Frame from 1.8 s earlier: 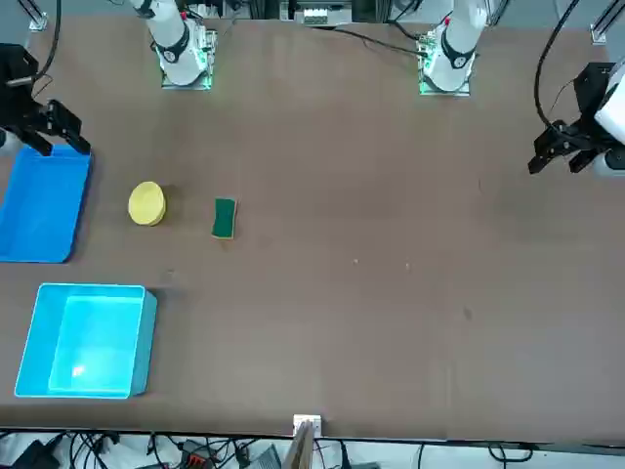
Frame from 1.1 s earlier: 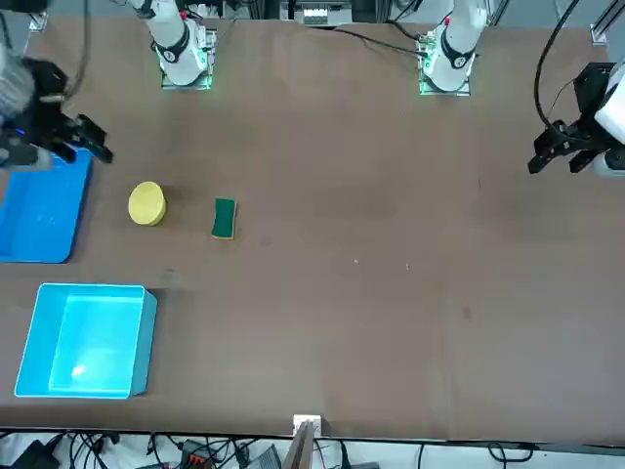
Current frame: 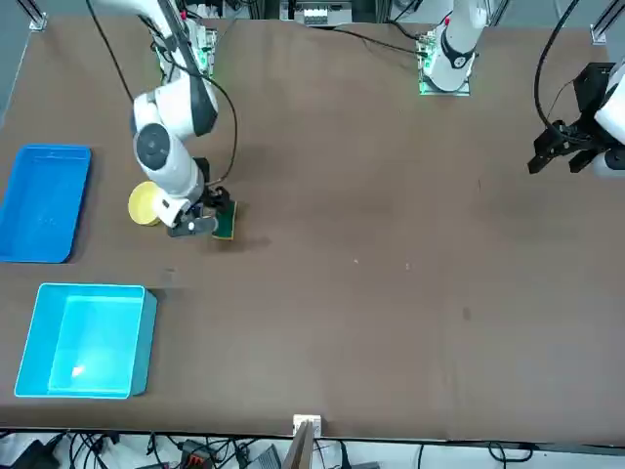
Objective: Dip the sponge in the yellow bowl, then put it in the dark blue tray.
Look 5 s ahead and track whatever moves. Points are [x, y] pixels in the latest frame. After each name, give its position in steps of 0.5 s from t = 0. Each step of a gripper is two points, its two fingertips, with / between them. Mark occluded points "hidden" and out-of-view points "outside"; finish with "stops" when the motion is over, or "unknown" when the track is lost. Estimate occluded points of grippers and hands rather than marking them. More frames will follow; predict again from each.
green and yellow sponge: [225, 219] [225, 219] [225, 219] [225, 219] [224, 219] [224, 219] [212, 216] [172, 204] [147, 195] [143, 192] [144, 191]
left gripper: [227, 212]/[199, 212] [237, 216]/[211, 216] [238, 219]/[213, 219] [240, 220]/[213, 220] [238, 220]/[213, 220] [234, 220]/[214, 220] [223, 216]/[201, 216] [184, 203]/[161, 204] [160, 194]/[138, 195] [156, 191]/[133, 192] [157, 191]/[134, 192]

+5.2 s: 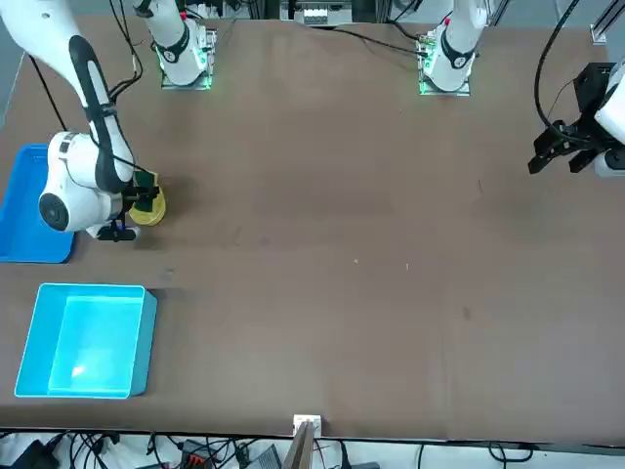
green and yellow sponge: [145, 191] [144, 195] [144, 197] [146, 199] [146, 200] [148, 200] [148, 200] [147, 201] [139, 198] [126, 194] [98, 187]
left gripper: [158, 191]/[135, 193] [157, 195]/[134, 197] [157, 197]/[134, 199] [158, 199]/[136, 201] [160, 200]/[136, 202] [161, 201]/[139, 203] [161, 201]/[138, 203] [160, 202]/[137, 204] [153, 199]/[129, 201] [141, 194]/[117, 196] [113, 188]/[88, 190]

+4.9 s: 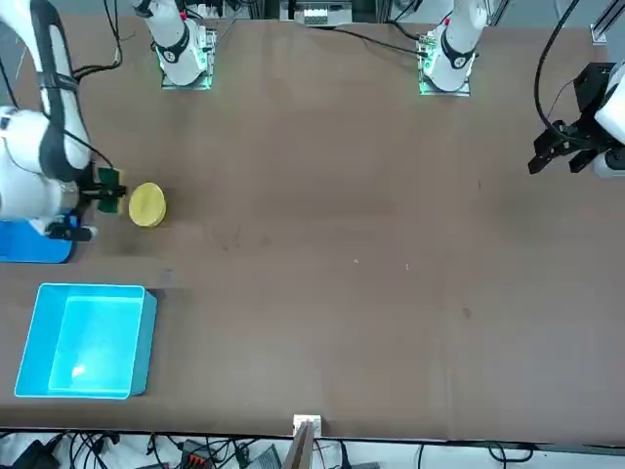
green and yellow sponge: [110, 191] [60, 178] [31, 177] [38, 186] [42, 191] stops
left gripper: [125, 191]/[101, 193] [76, 178]/[51, 179] [48, 178]/[22, 177] [54, 186]/[29, 186] [52, 191]/[26, 191] [43, 191]/[15, 192] [32, 191]/[3, 192] [21, 178]/[0, 180] [40, 175]/[2, 179] [71, 170]/[32, 173] [88, 162]/[48, 165]

